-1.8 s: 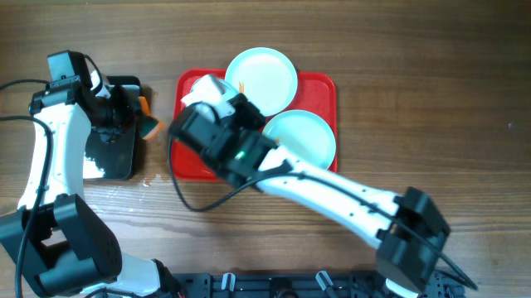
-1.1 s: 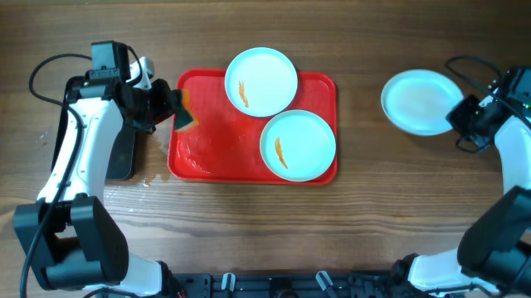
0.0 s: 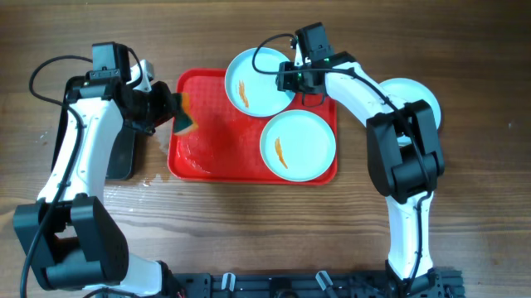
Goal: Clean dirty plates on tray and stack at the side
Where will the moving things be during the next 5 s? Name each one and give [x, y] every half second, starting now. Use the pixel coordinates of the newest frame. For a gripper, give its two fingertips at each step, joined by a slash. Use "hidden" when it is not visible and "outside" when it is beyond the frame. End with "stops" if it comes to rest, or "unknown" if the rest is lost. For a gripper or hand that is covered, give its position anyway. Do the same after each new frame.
green and orange sponge: [183, 114] [183, 103] [192, 119] [203, 135] [201, 147] [204, 144] [202, 148] [208, 148] [214, 142] [185, 151] [183, 142]
light blue plate: [261, 82] [228, 90] [218, 129] [213, 140] [210, 142] [209, 142] [210, 142] [210, 143] [210, 143] [211, 135] [222, 99]
robot's left gripper: [177, 109]/[177, 109] [176, 99]/[176, 99] [176, 116]/[176, 116] [198, 126]/[199, 126] [211, 138]/[211, 138] [186, 138]/[186, 138] [218, 131]/[218, 131] [180, 139]/[180, 139] [212, 138]/[212, 138] [174, 136]/[175, 136] [177, 131]/[177, 131]
robot's right gripper: [278, 81]/[296, 83] [261, 91]/[261, 91] [256, 140]/[256, 140] [246, 138]/[246, 138] [245, 138]/[245, 138] [244, 138]/[244, 138] [245, 139]/[245, 139] [243, 139]/[244, 139] [245, 139]/[245, 139] [244, 138]/[245, 138] [259, 73]/[260, 73]

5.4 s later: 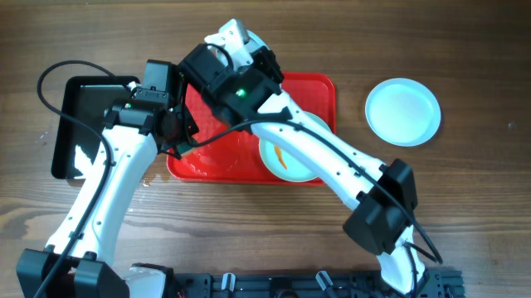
light blue plate: [238, 63] [244, 79] [264, 91] [384, 74] [399, 108] stops
robot's right gripper: [270, 53]/[271, 53] [272, 51]/[272, 51] [275, 81]/[275, 81] [440, 93]/[441, 93] [436, 126]/[437, 126] [366, 109]/[386, 119] [325, 135]/[334, 134] [328, 137]/[333, 136] [327, 136]/[336, 134] [329, 139]/[333, 138] [323, 136]/[335, 134]

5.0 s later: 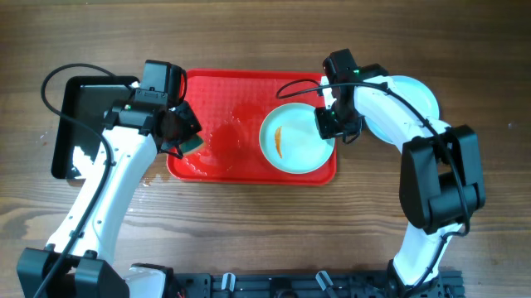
green and orange sponge: [190, 141] [191, 141] [205, 137] [229, 135] [234, 134] [236, 141] [237, 142] [222, 143] [240, 135] [209, 142] [252, 150]
light blue plate: [297, 138] [280, 139] [244, 138] [237, 134] [230, 142] [234, 140] [239, 137] [239, 137] [239, 138] [235, 139] [240, 136]
robot's left gripper: [184, 129]/[184, 129] [184, 129]/[184, 129] [199, 125]/[199, 125] [230, 129]/[230, 129] [233, 126]/[233, 126] [239, 136]/[239, 136] [242, 134]/[242, 134] [204, 136]/[204, 136] [244, 125]/[244, 125] [199, 133]/[199, 133] [248, 142]/[248, 142]
robot's right gripper: [323, 136]/[335, 134] [320, 143]/[326, 142] [274, 141]/[275, 141] [272, 130]/[272, 130] [264, 140]/[272, 141] [266, 141]/[267, 141] [275, 140]/[276, 140] [271, 141]/[271, 141] [276, 139]/[276, 139] [271, 142]/[271, 142] [276, 139]/[276, 139]

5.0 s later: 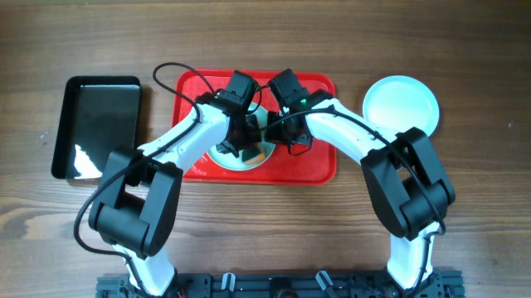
green and orange sponge: [252, 150] [186, 114] [207, 138] [206, 138] [206, 138] [207, 139] [209, 142] [209, 142] [153, 108] [117, 130] [123, 123]
light blue plate: [240, 136] [239, 135] [293, 93] [304, 77] [295, 91] [318, 108] [409, 106] [401, 110] stops
robot's left gripper: [248, 142]/[248, 142] [175, 105]/[175, 105] [201, 126]/[202, 126] [201, 125]/[201, 125] [202, 125]/[202, 125] [202, 127]/[202, 127] [206, 129]/[206, 129] [206, 128]/[206, 128] [141, 95]/[141, 95] [99, 119]/[106, 110] [113, 131]/[113, 131]
robot's right gripper: [276, 139]/[276, 139] [275, 139]/[276, 139] [329, 80]/[329, 80] [314, 60]/[314, 60] [349, 79]/[349, 79] [359, 91]/[359, 91] [448, 121]/[448, 121] [424, 110]/[441, 123] [282, 119]/[316, 123] [259, 142]/[296, 143] [259, 142]/[296, 143]

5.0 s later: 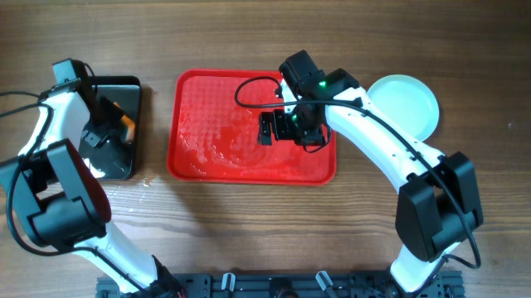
green and orange sponge: [123, 123] [125, 114] [118, 126] [113, 130] [110, 128] stops
robot's left gripper: [113, 131]/[113, 131] [119, 101]/[120, 100] [128, 114]/[128, 114] [103, 127]/[103, 127] [111, 127]/[111, 127] [87, 121]/[117, 89] stops
robot's right gripper: [259, 142]/[296, 143] [260, 143]/[297, 143] [260, 143]/[297, 143] [261, 143]/[298, 144] [261, 143]/[298, 144] [294, 163]/[337, 161] [310, 187]/[355, 182] [335, 129]/[377, 124] [371, 150]/[409, 142] [387, 150]/[428, 152] [386, 152]/[432, 150]

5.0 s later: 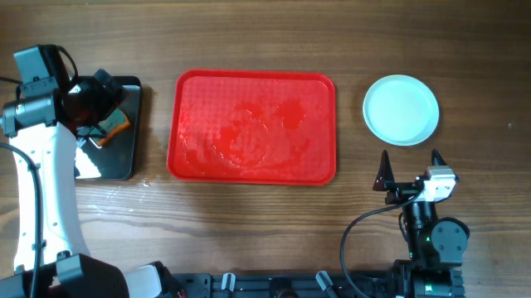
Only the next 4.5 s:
robot's left gripper: [90, 122]/[119, 89] [90, 122]/[120, 89] [87, 123]/[117, 91] [138, 164]/[166, 145] [147, 164]/[180, 158] [144, 160]/[185, 160] [141, 158]/[187, 162] [135, 160]/[181, 161] stops

